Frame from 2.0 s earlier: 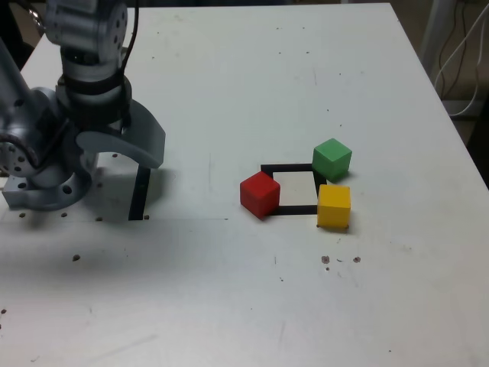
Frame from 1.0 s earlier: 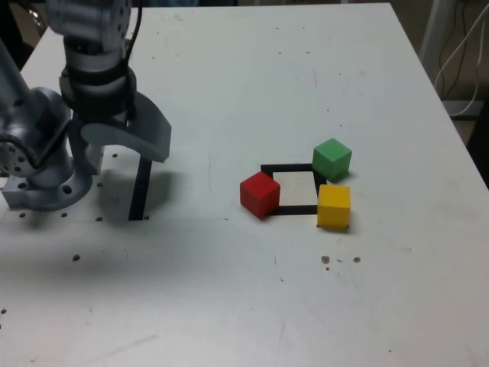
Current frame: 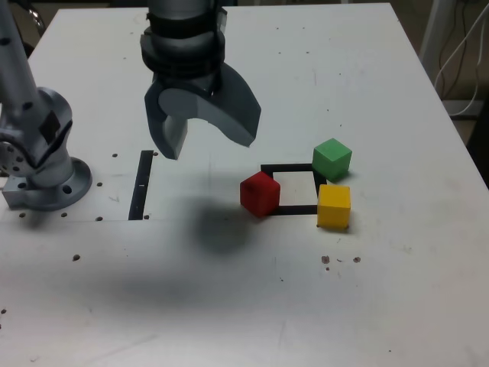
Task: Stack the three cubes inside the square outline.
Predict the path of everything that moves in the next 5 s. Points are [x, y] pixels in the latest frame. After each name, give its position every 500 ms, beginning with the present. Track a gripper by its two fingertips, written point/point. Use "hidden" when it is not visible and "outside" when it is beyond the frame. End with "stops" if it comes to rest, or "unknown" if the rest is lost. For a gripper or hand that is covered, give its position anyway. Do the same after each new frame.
red cube: [260, 194] [260, 194] [260, 194] [260, 194] [260, 194] [256, 189] [266, 184] [279, 180] [291, 182] [302, 187] [296, 181]
yellow cube: [334, 206] [334, 206] [334, 206] [334, 206] [334, 206] [334, 206] [334, 206] [334, 206] [342, 210] [348, 213] [348, 213]
gripper: [253, 159]/[181, 147] [284, 194]/[216, 174] [285, 211]/[223, 190] [282, 219]/[229, 200] [274, 219]/[238, 207] [261, 211]/[241, 204] [274, 185]/[255, 175] [279, 197]/[262, 184] [291, 201]/[275, 188] [304, 206]/[287, 193] [296, 196]/[279, 183]

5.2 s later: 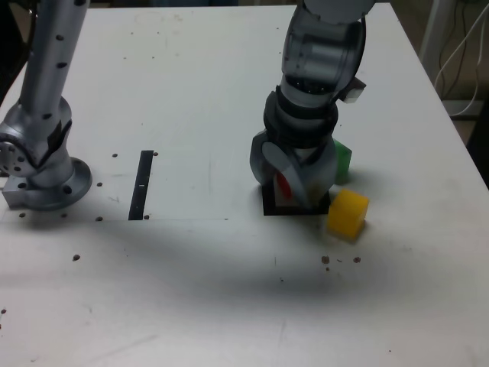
yellow cube: [348, 213] [348, 213] [348, 213] [348, 213] [348, 213] [348, 213] [348, 213] [349, 215] [346, 200] [333, 171] [314, 161]
gripper: [304, 202]/[279, 182] [327, 211]/[274, 172] [333, 166]/[274, 127] [368, 205]/[306, 161] [366, 223]/[303, 186] [381, 237]/[319, 202] [370, 239]/[327, 213] [349, 227]/[333, 217] [337, 221]/[333, 218] [314, 142]/[311, 141] [275, 140]/[271, 139]

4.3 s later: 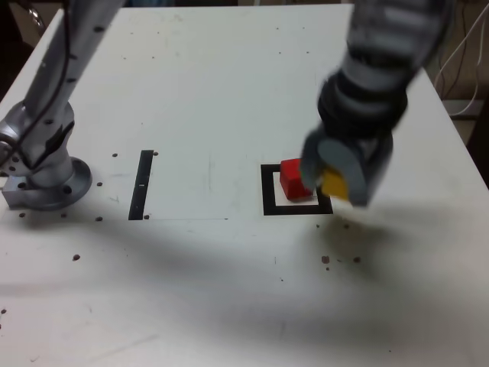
yellow cube: [340, 176] [321, 165] [303, 154] [284, 143] [290, 148] [295, 152] [299, 156] stops
gripper: [333, 187]/[330, 185] [278, 129]/[275, 127] [264, 147]/[260, 146] [272, 153]/[268, 153] [284, 163]/[280, 163] [296, 165]/[287, 164] [322, 175]/[280, 171] [340, 171]/[275, 164] [331, 137]/[263, 119] [353, 108]/[294, 72] [361, 164]/[317, 118]

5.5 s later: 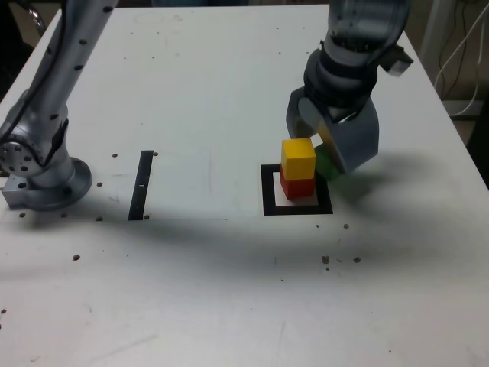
green cube: [332, 159] [332, 159] [331, 158] [334, 151] [357, 95] [312, 94] [292, 106] [293, 121] [296, 132] [298, 134] [299, 136]
gripper: [351, 185]/[311, 141] [342, 186]/[311, 149] [337, 176]/[319, 157] [341, 168]/[327, 154] [372, 111]/[353, 98] [318, 110]/[300, 102] [297, 118]/[278, 115] [295, 131]/[277, 129] [302, 141]/[278, 138] [320, 154]/[276, 148] [335, 151]/[274, 142]

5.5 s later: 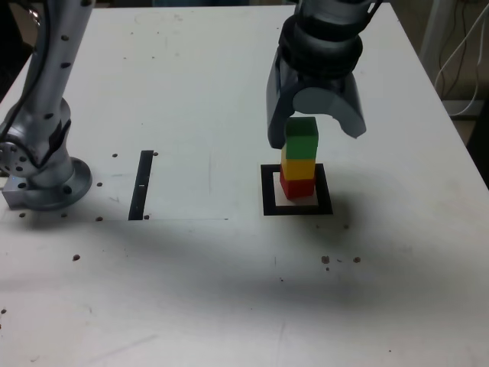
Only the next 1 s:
gripper: [349, 145]/[280, 134] [316, 120]/[243, 111] [203, 109]/[126, 96]

